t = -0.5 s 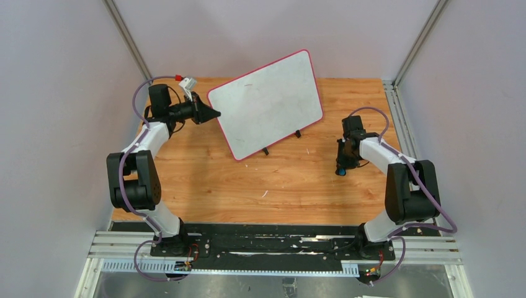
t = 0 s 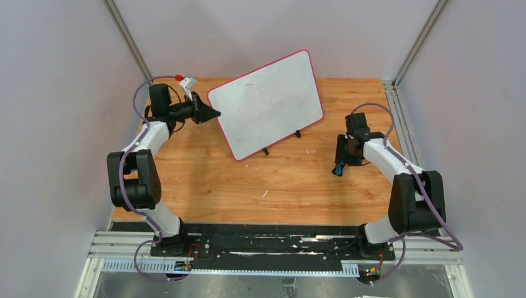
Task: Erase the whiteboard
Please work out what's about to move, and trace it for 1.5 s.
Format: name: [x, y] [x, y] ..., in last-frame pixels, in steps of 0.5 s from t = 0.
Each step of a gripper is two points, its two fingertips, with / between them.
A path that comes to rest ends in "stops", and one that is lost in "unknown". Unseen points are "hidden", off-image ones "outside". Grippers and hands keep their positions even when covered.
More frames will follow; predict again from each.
left gripper: [221, 114]/[219, 112] [222, 117]/[219, 115] [222, 122]/[219, 118] [200, 142]/[191, 130]
right gripper: [335, 165]/[344, 167] [340, 160]/[348, 162] [343, 161]/[350, 163] [346, 171]/[354, 173]

